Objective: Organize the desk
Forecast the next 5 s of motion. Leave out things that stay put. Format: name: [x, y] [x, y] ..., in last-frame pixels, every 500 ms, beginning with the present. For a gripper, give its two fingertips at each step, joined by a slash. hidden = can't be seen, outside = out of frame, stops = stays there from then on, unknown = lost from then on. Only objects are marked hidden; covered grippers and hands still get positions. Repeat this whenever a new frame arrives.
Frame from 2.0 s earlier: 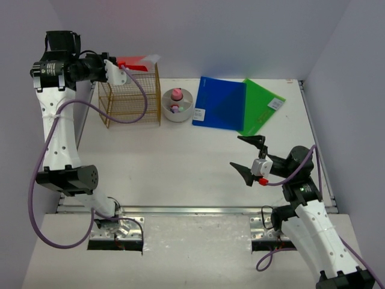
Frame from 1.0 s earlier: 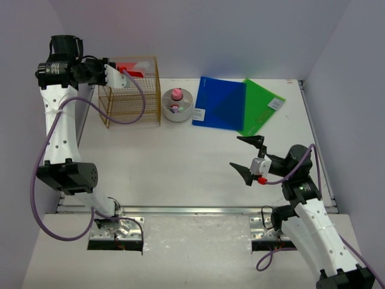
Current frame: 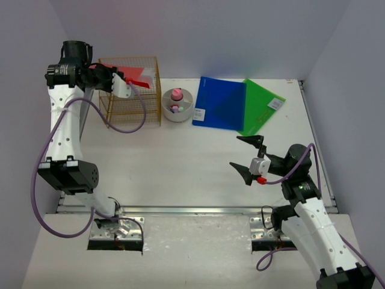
red folder: [125, 76] [128, 75] [129, 73] [131, 74] [130, 66] [129, 58] [130, 60] [131, 63] stops
gold wire file rack: [130, 93] [133, 93] [134, 91] [135, 88] stops
robot's left gripper: [121, 76]/[121, 77] [123, 74]/[123, 75] [124, 73]/[124, 75] [128, 81]/[128, 83] [125, 69]/[125, 70] [125, 59]/[125, 60] [125, 63]/[125, 64] [122, 64]/[122, 66] [124, 62]/[125, 64] [123, 62]/[124, 63] [120, 63]/[120, 64]
robot's right gripper: [229, 163]/[235, 139] [229, 164]/[235, 140] [227, 161]/[233, 137] [225, 152]/[233, 128] [225, 147]/[233, 123] stops

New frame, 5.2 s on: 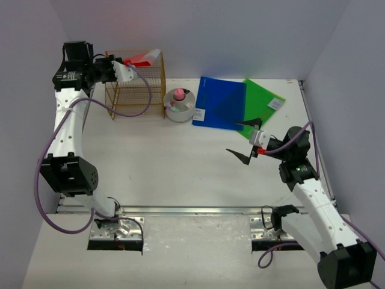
robot's left gripper: [120, 64]/[120, 65] [119, 66]/[120, 67] [120, 63]/[120, 65] [119, 50]/[121, 59] [119, 38]/[126, 54] [123, 17]/[133, 33] [115, 3]/[132, 21] [108, 57]/[127, 74] [124, 85]/[139, 98] [124, 87]/[139, 100] [124, 88]/[139, 101]
robot's right gripper: [226, 148]/[233, 124] [226, 149]/[233, 124] [226, 149]/[233, 125] [225, 149]/[233, 125] [225, 150]/[232, 125] [225, 150]/[232, 126] [228, 134]/[241, 117] [247, 114]/[261, 116] [264, 118]/[272, 126] [264, 113]/[269, 119] [270, 116]/[270, 116]

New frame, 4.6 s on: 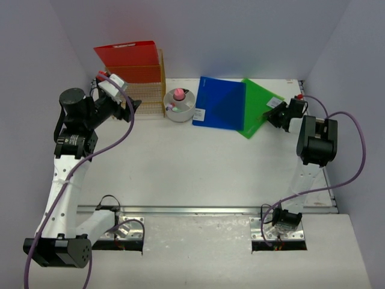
green folder: [248, 108] [259, 110] [268, 116] [269, 134] [269, 138] [270, 138] [272, 140] [273, 140] [265, 139] [257, 139] [256, 139]
robot's left gripper: [124, 87]/[139, 100] [125, 90]/[140, 102] [136, 96]/[148, 108] [175, 113]/[184, 124] [190, 131]/[198, 141] [218, 137]/[225, 144] [225, 145]/[233, 151] [239, 146]/[246, 152] [249, 146]/[255, 151] [254, 150]/[259, 154] [250, 151]/[256, 156]
robot's right gripper: [265, 114]/[267, 117] [276, 115]/[276, 115] [289, 98]/[289, 98] [273, 106]/[275, 105] [279, 137]/[290, 142] [276, 151]/[286, 158] [286, 155]/[300, 160] [290, 161]/[307, 166] [285, 151]/[297, 152] [274, 155]/[276, 155] [272, 155]/[272, 155]

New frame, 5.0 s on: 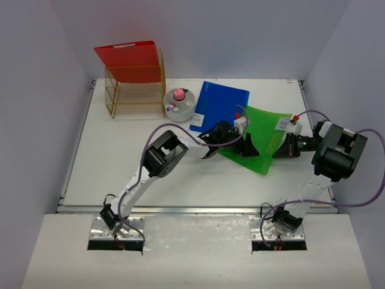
green folder: [256, 139] [254, 134] [251, 135] [247, 137] [252, 134] [232, 161] [217, 159] [214, 161] [212, 162] [209, 157] [203, 151]
robot's left gripper: [253, 150]/[259, 155] [224, 152]/[225, 170] [252, 156]/[251, 171] [261, 153]/[261, 157] [250, 147]/[250, 147] [234, 155]/[234, 155] [212, 139]/[212, 139] [208, 138]/[208, 138] [207, 138]/[207, 138] [208, 133]/[208, 133] [189, 122]/[189, 137]
robot's right gripper: [272, 156]/[272, 156] [270, 150]/[270, 150] [268, 149]/[268, 149] [268, 150]/[268, 150] [277, 130]/[282, 127] [282, 113]/[294, 96] [263, 139]/[269, 118] [261, 142]/[267, 123] [243, 161]/[242, 142] [228, 165]/[227, 158] [223, 160]/[223, 159]

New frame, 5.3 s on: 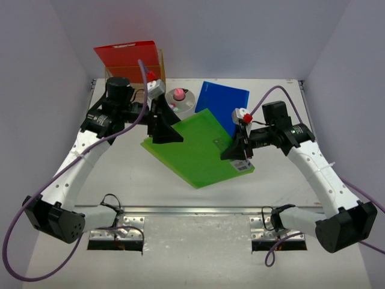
green folder: [199, 149] [198, 146] [180, 135] [156, 121] [122, 84] [125, 58] hidden hidden [131, 68] [128, 71] [125, 73]
robot's left gripper: [183, 125]/[183, 138] [189, 131]/[188, 137] [186, 133]/[186, 133] [159, 117]/[159, 117] [119, 88]/[119, 88] [132, 66]/[132, 66] [138, 92]/[138, 92] [119, 62]/[119, 62] [125, 64]/[125, 64] [120, 69]/[120, 69] [115, 70]/[115, 70]
robot's right gripper: [220, 157]/[220, 155] [218, 153]/[218, 152] [215, 152]/[215, 148] [217, 159]/[216, 137] [219, 161]/[219, 140] stops

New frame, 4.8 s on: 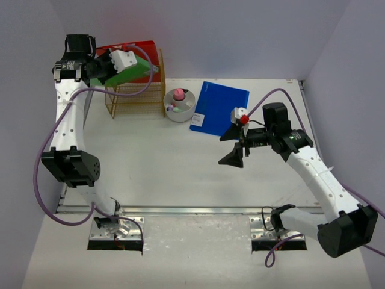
robot's left gripper: [115, 70]/[115, 70] [117, 72]/[117, 72] [119, 77]/[119, 77] [117, 78]/[117, 78] [118, 76]/[118, 76] [119, 54]/[122, 69] [120, 46]/[120, 46] [113, 28]/[124, 46] [113, 61]/[126, 72] [160, 151]/[167, 155] [177, 149]/[185, 151]
robot's right gripper: [218, 161]/[219, 141] [218, 161]/[219, 141] [219, 162]/[219, 142] [219, 161]/[220, 141] [218, 161]/[219, 142] [218, 162]/[219, 143] [218, 161]/[219, 143] [218, 160]/[220, 141] [232, 134]/[247, 130] [241, 128]/[253, 136] [238, 130]/[247, 138]

